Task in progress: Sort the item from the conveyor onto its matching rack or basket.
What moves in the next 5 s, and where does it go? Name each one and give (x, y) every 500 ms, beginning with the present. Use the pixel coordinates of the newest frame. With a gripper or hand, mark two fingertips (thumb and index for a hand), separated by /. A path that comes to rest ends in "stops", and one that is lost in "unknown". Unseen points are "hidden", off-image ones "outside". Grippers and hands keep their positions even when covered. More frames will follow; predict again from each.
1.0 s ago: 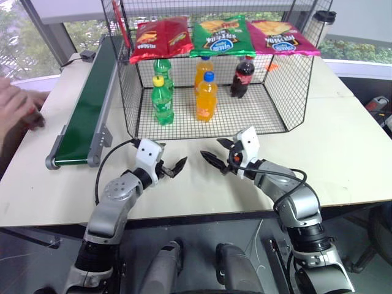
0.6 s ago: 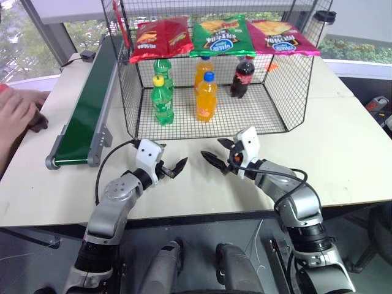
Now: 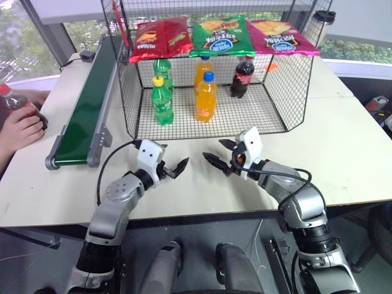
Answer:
cola bottle with red cap: (23, 108) (23, 107) (41, 87) (73, 62) (93, 49) (86, 64) (76, 83) (64, 107) (55, 125) (90, 106) (162, 124)
left gripper: (168, 145)/(189, 157) (168, 144)/(190, 157) (148, 138)/(171, 148) (109, 127)/(137, 134) (71, 124)/(103, 126) (55, 136)/(88, 135) (50, 134)/(84, 134) (54, 135)/(87, 134) (58, 138)/(89, 136) (94, 118)/(126, 119) (159, 134)/(184, 146)
right gripper: (202, 153)/(218, 140) (203, 153)/(219, 139) (200, 154)/(214, 137) (192, 155)/(203, 133) (186, 154)/(197, 130) (186, 154)/(197, 132) (187, 156)/(198, 133) (187, 156)/(198, 134) (188, 156)/(200, 134) (189, 152)/(202, 130) (192, 139)/(205, 117)
hand on the left: (15, 110)/(34, 108) (16, 110)/(35, 108) (15, 95)/(31, 94) (8, 84)/(19, 86) outside outside outside outside outside outside outside

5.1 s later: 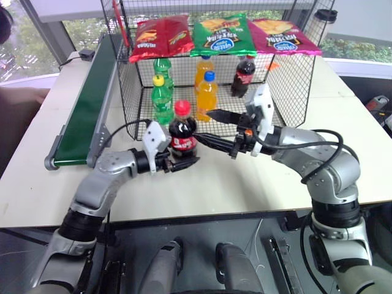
cola bottle with red cap: (183, 134) (203, 144) (208, 145) (214, 136) (246, 102) (250, 103) stops
left gripper: (178, 143)/(200, 157) (201, 152)/(218, 168) (207, 153)/(223, 168) (199, 141)/(220, 160) (179, 138)/(198, 157) (179, 133)/(201, 149) (182, 134)/(204, 149) (180, 135)/(202, 150) (177, 139)/(198, 153) (173, 142)/(194, 156) (171, 146)/(192, 159)
right gripper: (192, 135)/(206, 113) (189, 132)/(203, 109) (191, 126)/(198, 114) (201, 117)/(208, 106) (239, 75)/(251, 69) (245, 79)/(257, 73) (243, 75)/(261, 70) (237, 83)/(262, 77) (231, 108)/(255, 100) (226, 133)/(248, 124) (225, 143)/(247, 134)

